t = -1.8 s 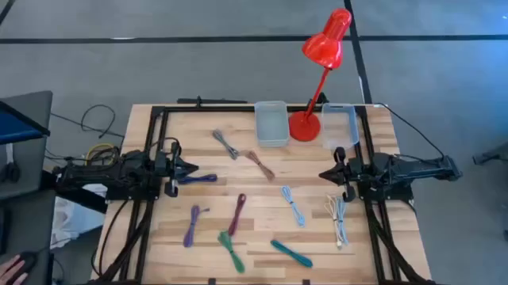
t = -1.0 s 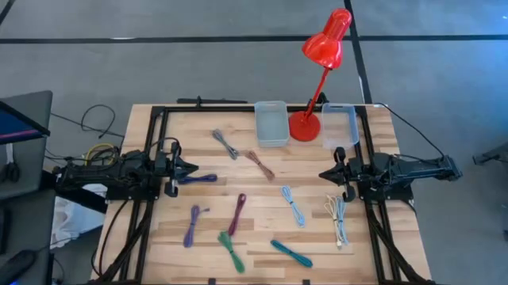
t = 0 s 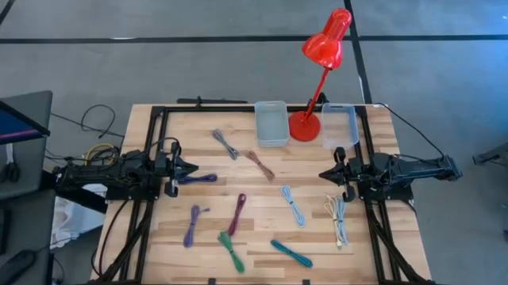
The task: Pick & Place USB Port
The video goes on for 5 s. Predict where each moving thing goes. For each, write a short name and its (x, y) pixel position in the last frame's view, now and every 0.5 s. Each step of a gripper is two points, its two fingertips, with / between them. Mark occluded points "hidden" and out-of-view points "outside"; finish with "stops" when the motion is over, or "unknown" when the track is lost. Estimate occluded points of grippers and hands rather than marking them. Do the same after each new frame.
robot's left gripper: (199, 167)/(199, 168) (199, 167)/(199, 168) (199, 167)/(199, 168) (199, 166)/(199, 168) (199, 166)/(199, 167) (200, 161)/(200, 162) (207, 156)/(208, 157) stops
robot's right gripper: (319, 175)/(319, 175) (319, 175)/(319, 175) (319, 174)/(319, 174) (319, 162)/(319, 162) (319, 160)/(319, 160) (320, 155)/(320, 155) (314, 154)/(314, 154) (292, 159)/(292, 159) (274, 169)/(275, 166) (268, 173)/(271, 167) (263, 177)/(267, 169)

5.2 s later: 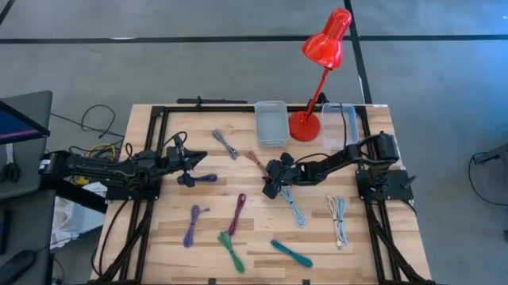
pink coiled USB cable: (261, 165) (258, 168) (255, 160) (276, 146) (304, 136) (324, 130) (340, 125) (348, 120) (346, 120) (342, 120) (340, 131)
robot's right gripper: (262, 177)/(267, 169) (265, 172)/(265, 171) (263, 164)/(263, 164) (285, 151)/(285, 151) (311, 143)/(311, 142) (331, 139)/(332, 139) (345, 132)/(345, 131) (349, 130)/(349, 129) (349, 129)/(349, 129) (342, 126)/(344, 126) (338, 126)/(340, 126)

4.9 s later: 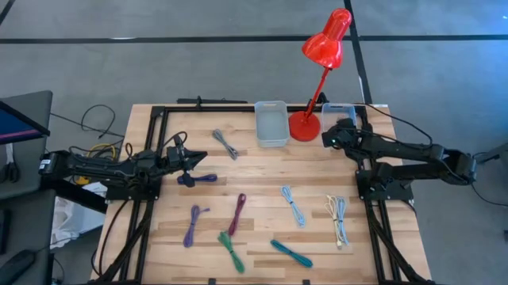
robot's left gripper: (208, 153)/(208, 154) (208, 153)/(208, 154) (208, 152)/(208, 153) (209, 154)/(210, 155) (212, 146)/(213, 148) (208, 138)/(210, 143) (211, 133)/(215, 140) (217, 129)/(221, 134) (213, 127)/(216, 132) stops
robot's right gripper: (341, 126)/(343, 126) (323, 130)/(325, 129) (302, 134)/(304, 132) (291, 151)/(291, 150) (294, 149)/(294, 149) (296, 150)/(296, 150) (295, 150)/(295, 150) (294, 157)/(294, 157) stops

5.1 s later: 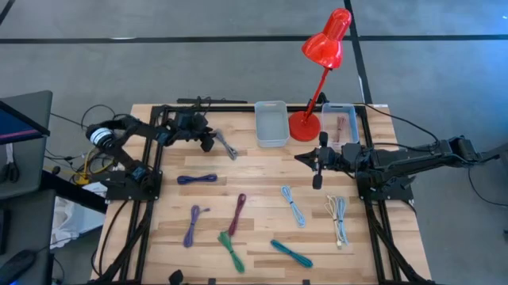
robot's left gripper: (214, 130)/(217, 135) (218, 130)/(220, 134) (217, 130)/(218, 131) (220, 133)/(220, 133) (222, 126)/(222, 126) (222, 139)/(222, 140) (218, 134)/(222, 138) (219, 139)/(224, 143) (218, 143)/(224, 146) (221, 145)/(227, 148) (224, 146)/(226, 147)

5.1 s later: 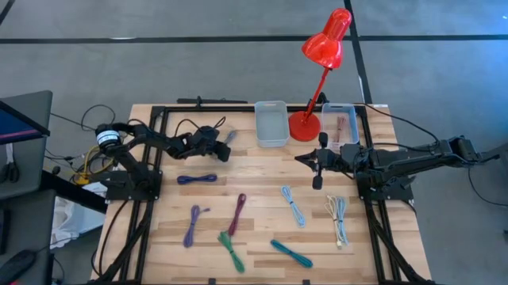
gray coiled USB cable: (225, 145) (237, 130) (246, 124) (255, 118) (262, 112) (262, 108) (266, 113) (269, 125) stops
robot's left gripper: (225, 146)/(226, 147) (237, 130)/(238, 131) (257, 116)/(258, 117) (262, 110)/(263, 111) (269, 113)/(270, 114) (264, 109)/(265, 109) (266, 111)/(267, 113) (267, 111)/(268, 112) (255, 104)/(256, 104) (247, 98)/(247, 99) (226, 150)/(226, 150)

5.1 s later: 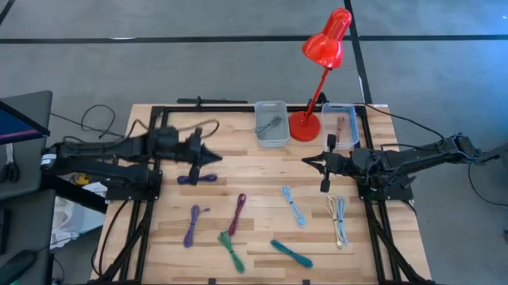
navy blue coiled USB cable: (197, 179) (197, 179) (197, 179) (197, 179) (197, 179) (197, 179) (197, 180) (205, 171) (224, 146) (243, 120) (254, 105)
robot's left gripper: (222, 160)/(222, 160) (208, 163)/(209, 164) (208, 168)/(209, 173) (203, 168)/(206, 176) (201, 171)/(205, 180) (200, 173)/(204, 183) (203, 180)/(203, 181) (210, 174)/(210, 174) (228, 135)/(228, 136) (250, 109)/(250, 109) (265, 101)/(265, 101)

